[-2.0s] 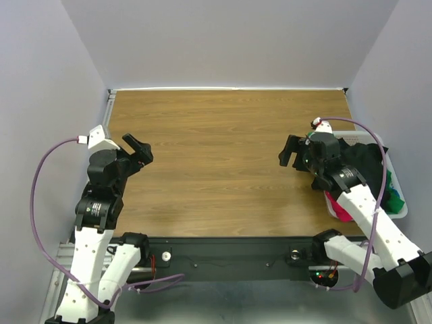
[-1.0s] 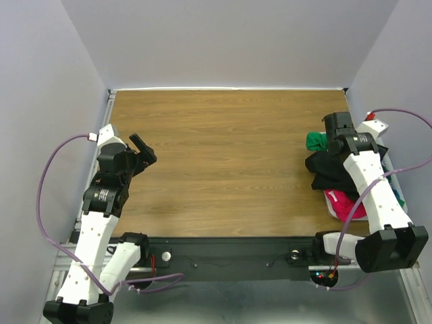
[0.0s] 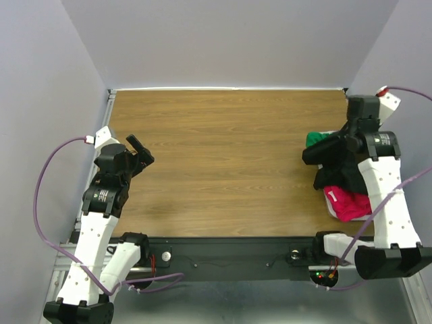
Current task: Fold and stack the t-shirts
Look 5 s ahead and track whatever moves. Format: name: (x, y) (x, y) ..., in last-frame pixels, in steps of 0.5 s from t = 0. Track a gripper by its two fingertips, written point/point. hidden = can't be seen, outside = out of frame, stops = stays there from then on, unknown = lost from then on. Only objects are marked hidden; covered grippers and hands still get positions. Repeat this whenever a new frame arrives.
black t-shirt: (342, 161) (316, 97) (219, 137) (233, 162) (238, 172) (238, 172) (238, 172) (237, 171) (225, 157) (214, 139) (172, 151)
left gripper: (129, 137)/(117, 148) (129, 137)/(117, 148) (126, 138)/(115, 149) (157, 157)/(144, 169) (191, 167)/(179, 180) (209, 174)/(202, 184) (202, 177)/(198, 182) (199, 180)/(198, 182) (171, 134)/(169, 138) (132, 89)/(129, 93) (137, 98)/(134, 102)
right gripper: (346, 132)/(350, 133) (321, 53)/(324, 57) (240, 114)/(242, 119) (268, 153)/(278, 159) (277, 185)/(291, 189) (268, 204)/(283, 206) (235, 225)/(248, 221) (241, 213)/(244, 215) (262, 169)/(264, 172) (285, 125)/(287, 129) (280, 138)/(285, 141)

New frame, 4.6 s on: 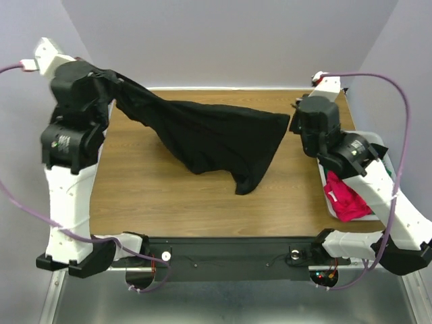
black t-shirt: (212, 134) (162, 155) (147, 167) (202, 162) (234, 159) (234, 159) (234, 159) (234, 159) (228, 159) (211, 160) (209, 160)
left gripper: (117, 80)/(115, 84) (142, 102)/(139, 106) (193, 120)/(191, 123) (270, 127)/(264, 134) (251, 130)/(238, 143) (187, 134)/(173, 146) (177, 145)/(166, 154) (180, 146)/(176, 151) (175, 147)/(173, 149) (159, 144)/(156, 146) (156, 144)/(153, 146)
right gripper: (291, 117)/(293, 121) (278, 143)/(283, 146) (273, 164)/(281, 166) (280, 169)/(290, 173) (274, 166)/(287, 171) (264, 162)/(278, 166) (261, 157)/(276, 160) (265, 160)/(280, 163) (266, 162)/(281, 165) (265, 166)/(280, 167) (262, 156)/(277, 158)

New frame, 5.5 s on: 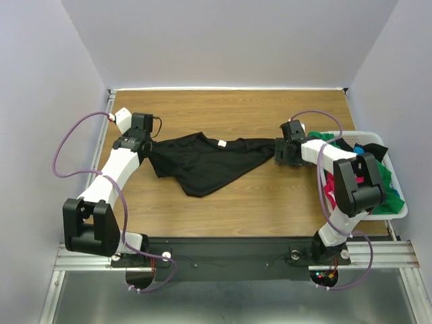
black t-shirt: (206, 161) (206, 153) (212, 150) (220, 159) (221, 161) (217, 157) (213, 145) (213, 146) (213, 149) (218, 151) (222, 153)
left gripper: (152, 144)/(149, 147) (147, 122)/(144, 125) (117, 108)/(114, 111) (72, 105)/(68, 107) (89, 107)/(82, 113) (142, 112)/(131, 123) (163, 105)/(151, 117) (168, 124)/(155, 136) (174, 145)/(162, 160) (200, 170)/(186, 189) (210, 185)/(192, 206)
right gripper: (278, 162)/(293, 164) (286, 142)/(292, 144) (307, 116)/(310, 119) (335, 96)/(338, 99) (315, 102)/(322, 105) (267, 127)/(282, 129) (253, 171)/(269, 171) (255, 168)/(271, 170) (256, 152)/(271, 153) (255, 136)/(270, 134) (261, 128)/(276, 128)

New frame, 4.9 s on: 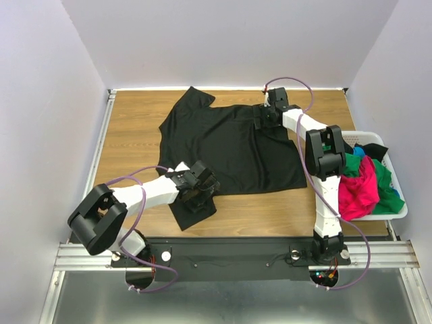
left gripper: (214, 184)/(196, 205) (194, 192)/(176, 214) (193, 203)/(175, 217) (191, 210)/(178, 221) (191, 211)/(180, 221) (191, 211)/(180, 221) (190, 211)/(180, 221) (189, 211)/(180, 218) (186, 196)/(178, 202) (183, 195)/(176, 201) (182, 196)/(174, 202)
right gripper: (258, 128)/(273, 126) (273, 130)/(288, 133) (278, 144)/(293, 147) (281, 152)/(296, 156) (285, 174)/(300, 179) (286, 186)/(301, 192) (292, 190)/(305, 198) (295, 191)/(305, 197) (295, 185)/(304, 193) stops

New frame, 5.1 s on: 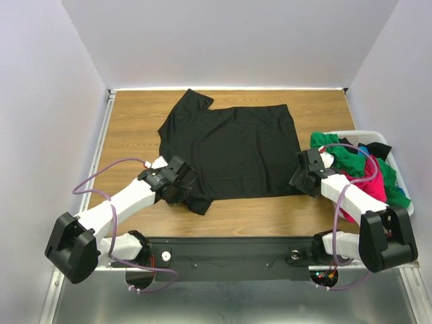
black t-shirt: (223, 151) (224, 151) (226, 152) (226, 151) (226, 145) (226, 141) stops
left gripper: (182, 196)/(174, 202) (180, 197)/(174, 202) (179, 198)/(174, 202) (177, 190)/(173, 194) (176, 172)/(171, 176) (177, 153)/(172, 157) (176, 145)/(171, 149) (184, 146)/(173, 153) (195, 151)/(177, 161) (209, 146)/(189, 155) (211, 136)/(193, 143)
right gripper: (292, 184)/(304, 192) (296, 185)/(307, 192) (298, 188)/(304, 192) (297, 183)/(301, 187) (295, 166)/(300, 169) (291, 152)/(296, 155) (290, 147)/(295, 150) (284, 146)/(293, 150) (276, 145)/(291, 151) (272, 151)/(287, 156) (272, 153)/(287, 159)

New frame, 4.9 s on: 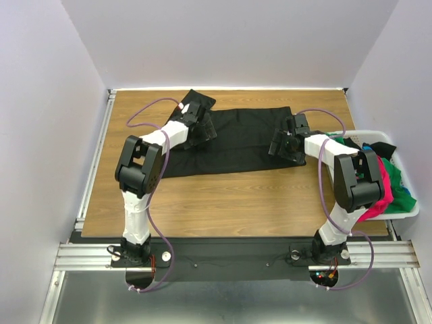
black t-shirt: (226, 138) (226, 138) (225, 145) (224, 155) (221, 170) stops
left gripper: (213, 136)/(194, 144) (205, 135)/(187, 142) (195, 152)/(177, 162) (188, 163)/(170, 177) (179, 178)/(161, 193) (193, 116)/(177, 127) (194, 104)/(182, 111) (191, 111)/(184, 115) (189, 114)/(185, 117) stops
right gripper: (271, 153)/(287, 159) (273, 154)/(288, 159) (275, 162)/(290, 167) (278, 173)/(292, 179) (280, 188)/(295, 193) (274, 142)/(289, 147) (275, 130)/(289, 136) (275, 131)/(289, 137) (275, 133)/(289, 139) (273, 130)/(287, 135) (275, 132)/(284, 135)

